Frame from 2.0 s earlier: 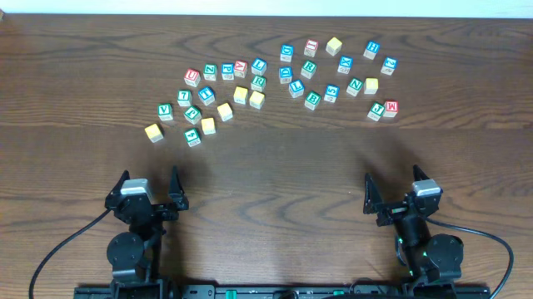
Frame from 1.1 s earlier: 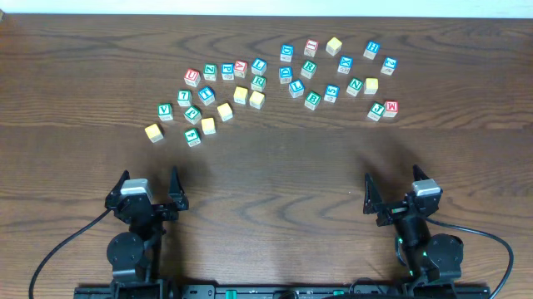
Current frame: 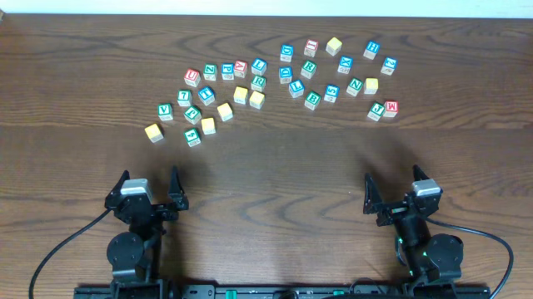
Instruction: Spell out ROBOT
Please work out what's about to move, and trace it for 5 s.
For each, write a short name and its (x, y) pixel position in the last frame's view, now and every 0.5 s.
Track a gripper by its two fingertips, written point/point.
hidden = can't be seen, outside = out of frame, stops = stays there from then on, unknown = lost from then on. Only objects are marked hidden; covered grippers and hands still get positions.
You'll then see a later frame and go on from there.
robot's left gripper: (130, 172)/(174, 168) (130, 172)/(174, 168) (131, 172)/(175, 169) (138, 149)/(183, 149) (148, 124)/(190, 124) (168, 97)/(211, 100) (183, 92)/(224, 96) (192, 86)/(234, 92) (210, 74)/(251, 79) (241, 74)/(273, 87) (245, 76)/(273, 89)

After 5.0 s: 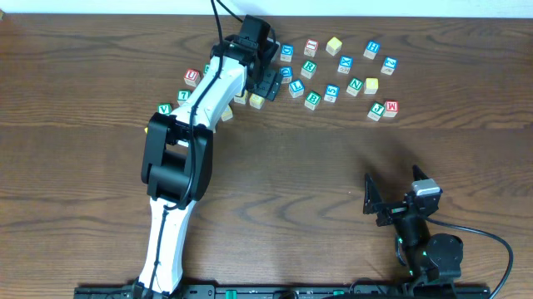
robot's left gripper: (245, 76)/(273, 89) (245, 73)/(271, 85) (250, 78)/(265, 85) (253, 79)/(263, 83) (251, 76)/(260, 80) (239, 77)/(250, 78) (245, 129)/(256, 130) (250, 135)/(260, 134) (250, 140)/(259, 138) (247, 140)/(262, 137) (249, 137)/(263, 136)

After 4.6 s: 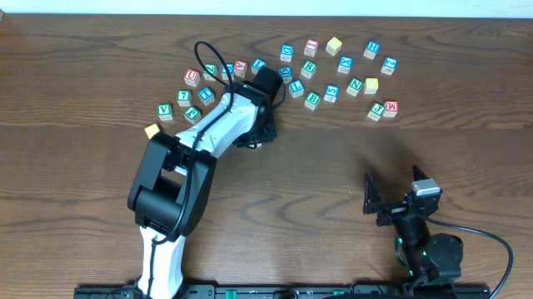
robot's left gripper: (247, 139)/(262, 137) (249, 137)/(264, 136) (250, 135)/(265, 135) (241, 116)/(257, 115) (198, 107)/(214, 102) (200, 116)/(215, 112) (199, 121)/(217, 117) (198, 124)/(217, 120) (202, 127)/(216, 124) (205, 128)/(214, 126) (225, 112)/(235, 111)

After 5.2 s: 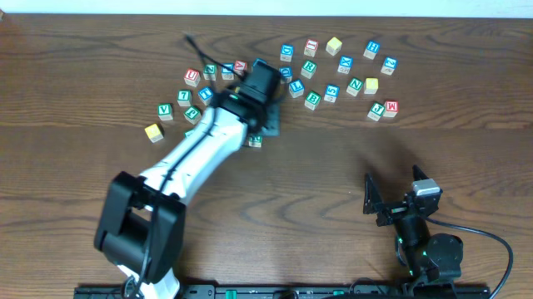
robot's left gripper: (257, 122)/(267, 123) (270, 139)/(279, 140) (269, 140)/(281, 141) (269, 140)/(281, 140) (264, 112)/(280, 113) (215, 103)/(231, 101) (213, 103)/(229, 102) (212, 104)/(229, 103) (212, 104)/(229, 103) (212, 105)/(229, 103) (211, 108)/(231, 107)

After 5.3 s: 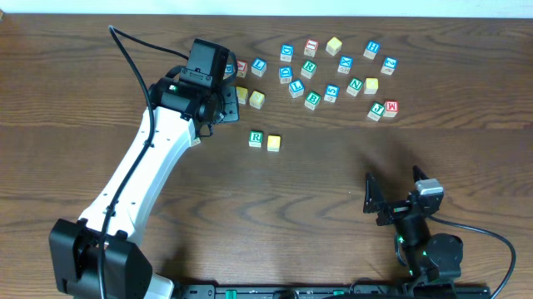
robot's left gripper: (211, 107)/(231, 106) (211, 107)/(231, 106) (211, 107)/(231, 106) (211, 108)/(231, 106) (213, 103)/(233, 102) (210, 78)/(230, 77) (197, 61)/(217, 60) (184, 62)/(203, 57) (184, 66)/(203, 60) stops
robot's right gripper: (370, 173)/(411, 168) (374, 168)/(415, 164) (383, 135)/(430, 131) (382, 101)/(431, 95) (370, 113)/(416, 107) (363, 116)/(406, 111) (388, 83)/(432, 88) (381, 60)/(412, 64) (373, 65)/(396, 68) (362, 77)/(383, 78) (362, 78)/(380, 79)

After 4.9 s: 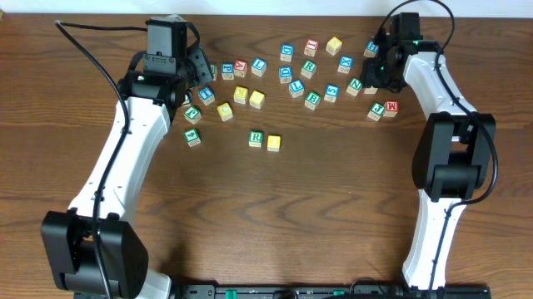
yellow O letter block: (371, 86) (371, 86) (371, 86) (371, 86) (371, 86) (371, 86) (373, 87) (374, 90) (371, 93) (347, 111) (328, 131)
robot's right gripper: (362, 78)/(379, 79) (364, 78)/(381, 79) (361, 77)/(380, 79) (359, 74)/(379, 77) (362, 75)/(379, 79) (365, 84)/(380, 87) (368, 83)/(377, 85) (372, 85)/(379, 86) (368, 90)/(375, 91) (320, 115)/(327, 114) (320, 134)/(327, 134)

